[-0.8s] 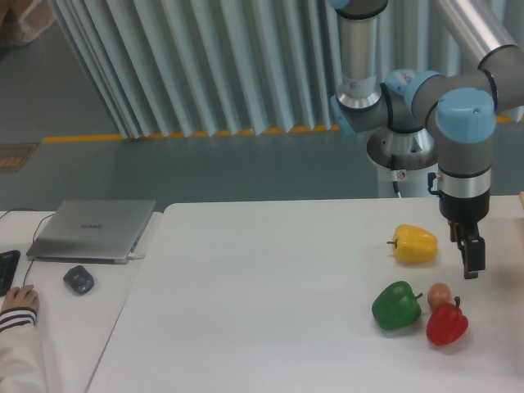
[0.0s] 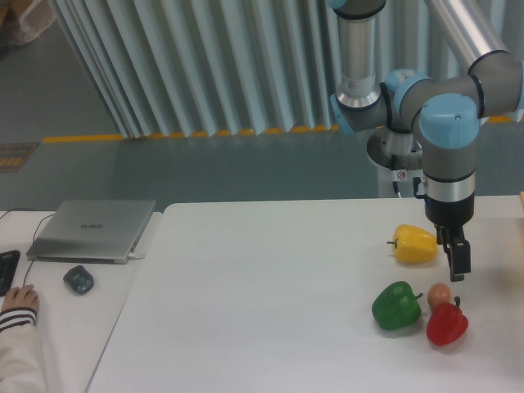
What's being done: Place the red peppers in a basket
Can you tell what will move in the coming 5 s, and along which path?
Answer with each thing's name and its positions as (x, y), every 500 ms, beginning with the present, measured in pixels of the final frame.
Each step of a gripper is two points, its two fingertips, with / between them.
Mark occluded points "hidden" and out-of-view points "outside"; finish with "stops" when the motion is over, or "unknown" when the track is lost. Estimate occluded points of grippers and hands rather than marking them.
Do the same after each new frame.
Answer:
gripper: (456, 279)/(442, 245) (450, 280)/(437, 246) (457, 284)/(431, 255) (467, 300)/(428, 276) (466, 306)/(425, 283) (465, 318)/(422, 296) (472, 326)/(429, 304) (475, 329)/(432, 307) (472, 333)/(430, 310) (469, 334)/(432, 314) (460, 331)/(438, 319)

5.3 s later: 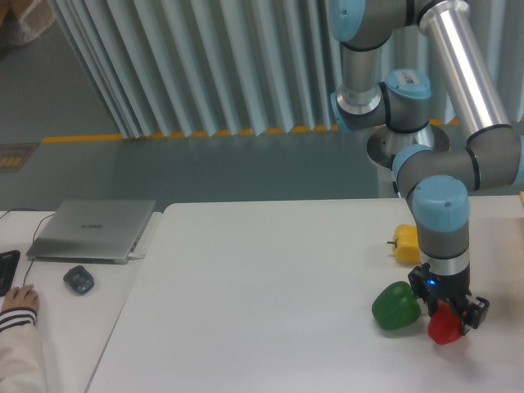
red bell pepper: (446, 323) (445, 309) (468, 285) (503, 258) (518, 234) hidden hidden hidden hidden hidden hidden
gripper: (459, 329)/(440, 318) (458, 319)/(439, 307) (478, 294)/(465, 277) (518, 270)/(509, 252) outside outside outside outside (516, 275)/(514, 239) (472, 299)/(463, 265) (455, 295)/(447, 261)

